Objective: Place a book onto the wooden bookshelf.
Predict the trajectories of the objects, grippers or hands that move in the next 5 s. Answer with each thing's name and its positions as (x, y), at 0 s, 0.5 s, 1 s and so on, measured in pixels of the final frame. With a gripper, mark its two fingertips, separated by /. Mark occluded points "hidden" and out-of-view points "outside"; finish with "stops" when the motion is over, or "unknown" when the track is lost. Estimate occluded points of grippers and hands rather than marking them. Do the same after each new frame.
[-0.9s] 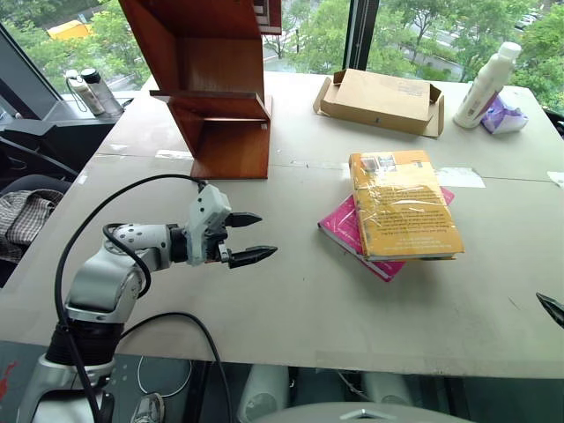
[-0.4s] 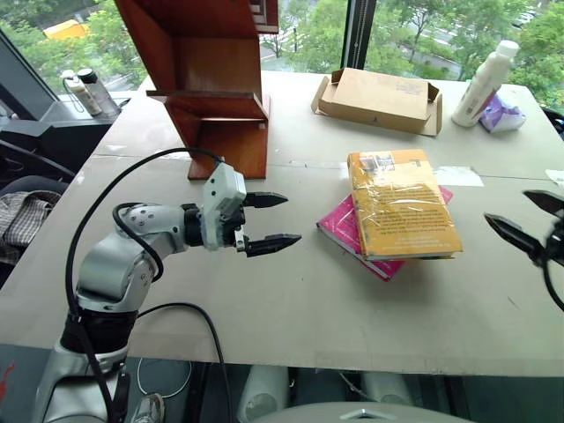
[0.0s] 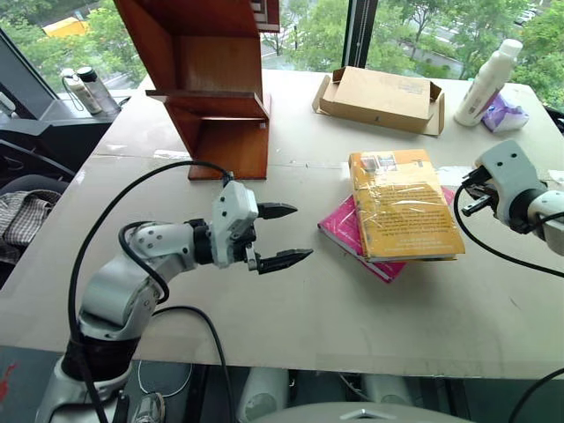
yellow plastic-wrapped book: (402, 204) (390, 204) (365, 204) (363, 204) (363, 204) (366, 201) (358, 177) (309, 91) (254, 15) (217, 70) (224, 84)
left gripper: (298, 209)/(313, 250) (277, 213)/(294, 255) (262, 212)/(280, 250) (262, 180)/(283, 199) (311, 194)/(322, 194) (340, 198)/(351, 188) (327, 177)/(333, 168) (291, 88)/(298, 81) (247, 13)/(254, 0) (212, 79)/(218, 37) (265, 105)/(272, 135)
right gripper: (461, 187)/(467, 177) (427, 193)/(431, 186) (407, 200)/(413, 191) (438, 244)/(470, 206) (469, 251)/(498, 209) (462, 273)/(497, 229) (460, 266)/(499, 224) (459, 230)/(495, 187) (458, 197)/(490, 153) (453, 209)/(485, 165) (465, 208)/(497, 165)

